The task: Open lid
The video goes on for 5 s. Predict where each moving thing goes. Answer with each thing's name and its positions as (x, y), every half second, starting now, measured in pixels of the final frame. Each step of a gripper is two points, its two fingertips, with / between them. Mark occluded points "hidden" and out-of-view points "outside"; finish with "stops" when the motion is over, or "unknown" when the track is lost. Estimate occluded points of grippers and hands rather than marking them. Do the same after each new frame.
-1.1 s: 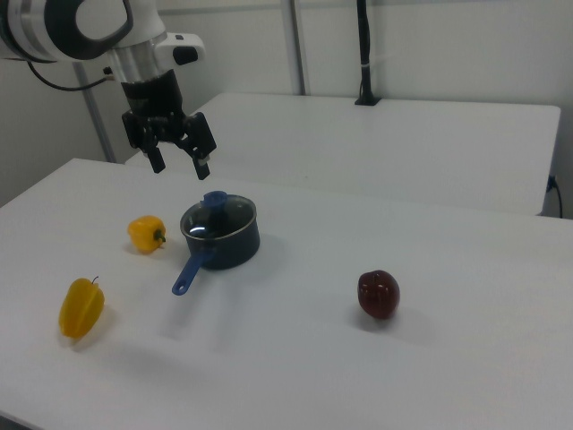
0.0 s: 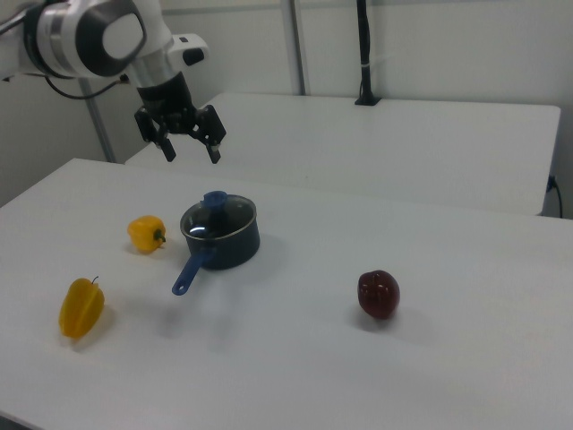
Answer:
glass lid with blue knob: (218, 215) (218, 215) (218, 215) (218, 215) (217, 213) (216, 211) (224, 223) (242, 251) (257, 277) (259, 288) (260, 297)
gripper: (217, 160)/(176, 159) (231, 174)/(190, 177) (234, 192)/(196, 195) (233, 199)/(198, 199) (229, 201)/(197, 200) (226, 201)/(202, 200) (224, 183)/(200, 181) (263, 213)/(239, 207) (268, 262)/(245, 256) (271, 279)/(247, 273) (271, 285)/(243, 278)

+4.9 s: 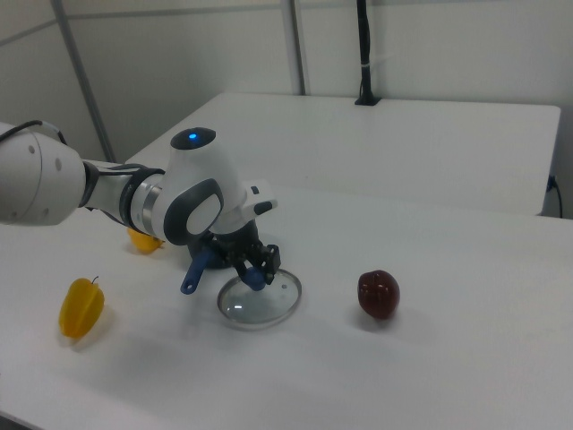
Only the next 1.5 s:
gripper: (271, 280)/(247, 274) (275, 272)/(238, 263) (248, 208)/(210, 201) (171, 181)/(135, 176)

